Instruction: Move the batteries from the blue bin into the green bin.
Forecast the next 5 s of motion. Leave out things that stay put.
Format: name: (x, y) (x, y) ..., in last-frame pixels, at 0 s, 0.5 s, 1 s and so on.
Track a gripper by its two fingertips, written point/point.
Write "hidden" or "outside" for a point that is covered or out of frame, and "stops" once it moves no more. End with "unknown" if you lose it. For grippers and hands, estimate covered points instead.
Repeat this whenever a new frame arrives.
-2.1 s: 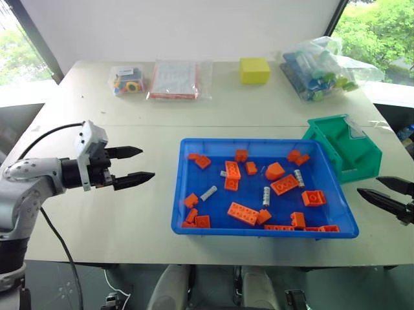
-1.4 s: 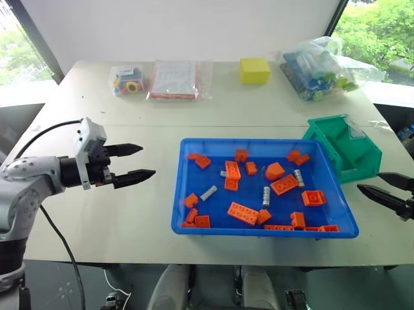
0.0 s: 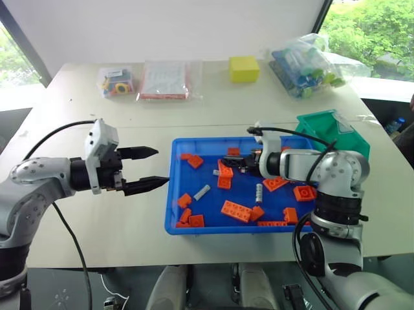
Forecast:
silver battery: (202, 192) (199, 192) (199, 192) (199, 192) (199, 192) (199, 192) (199, 192) (199, 192) (203, 187) (207, 180) (268, 156)
silver battery: (221, 174) (219, 174) (219, 174) (218, 176) (218, 181) stops
long orange brick: (225, 169) (223, 168) (223, 168) (222, 167) (221, 166) (203, 170) (185, 174) stops
square orange brick: (224, 182) (221, 182) (221, 182) (220, 184) (219, 189) stops
small orange brick: (234, 153) (230, 153) (230, 153) (229, 154) (224, 156) hidden hidden hidden hidden hidden (232, 157)
right gripper: (225, 157)/(221, 161) (218, 157)/(214, 161) (215, 158)/(212, 162) (214, 165)/(212, 168) (220, 169)/(217, 172) (204, 169)/(201, 172) (188, 169)/(187, 177) (190, 168)/(194, 200) (197, 172)/(200, 193) (206, 174)/(207, 185) (265, 146)/(262, 154)

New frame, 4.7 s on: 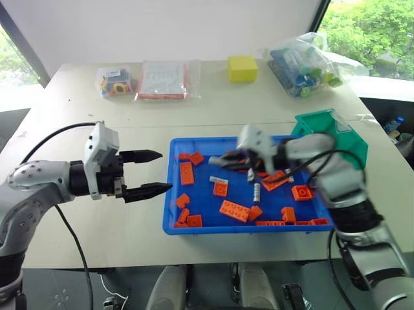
silver battery: (219, 161) (301, 153) hidden (334, 149) (334, 149) hidden (332, 149) stops
silver battery: (219, 180) (220, 180) (220, 180) (220, 180) (220, 180) (232, 158) (295, 140) hidden hidden hidden hidden
left gripper: (163, 156)/(173, 185) (166, 153)/(177, 182) (168, 152)/(178, 180) (167, 151)/(178, 179) (166, 150)/(177, 179) (166, 150)/(178, 178) (170, 149)/(180, 178) (173, 149)/(183, 178) stops
right gripper: (219, 158)/(219, 166) (295, 138)/(290, 145) (279, 134)/(270, 148) (232, 153)/(221, 169) (219, 170)/(213, 180) (231, 154)/(227, 159) (293, 136)/(288, 141) (317, 143)/(305, 150) (284, 173)/(270, 181) (265, 187)/(251, 195) (258, 190)/(250, 195)

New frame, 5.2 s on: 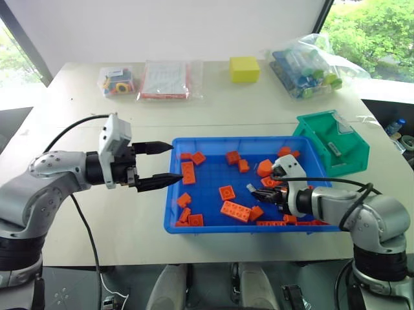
long orange brick: (276, 181) (276, 181) (276, 181) (278, 181) (277, 181) (276, 181) (276, 181) (276, 181) (261, 187) (236, 198) (238, 196)
left gripper: (173, 147)/(184, 176) (176, 148)/(186, 177) (179, 149)/(188, 178) (180, 149)/(189, 178) (179, 147)/(189, 176) (179, 144)/(189, 173) (179, 142)/(189, 171) (176, 140)/(187, 169) (176, 139)/(188, 168) (179, 139)/(190, 167) (181, 140)/(192, 168)
right gripper: (256, 190)/(251, 194) (283, 167)/(272, 173) (310, 144)/(293, 153) (313, 149)/(295, 160) (301, 162)/(284, 172) (287, 166)/(277, 179) (278, 159)/(275, 184) (275, 167)/(278, 194) (263, 174)/(265, 199) (245, 183)/(244, 206) (265, 174)/(260, 194)

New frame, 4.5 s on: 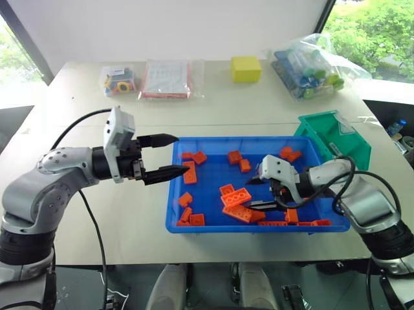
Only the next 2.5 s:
silver battery: hidden hidden hidden (295, 171) (291, 152) (326, 156)
left gripper: (179, 139)/(190, 167) (181, 140)/(192, 168) (184, 140)/(193, 168) (185, 140)/(195, 168) (186, 141)/(196, 170) (187, 137)/(197, 166)
right gripper: (245, 183)/(244, 206) (265, 174)/(260, 194) (284, 165)/(276, 183) (293, 156)/(284, 173) (293, 144)/(288, 158) (334, 125)/(326, 144)

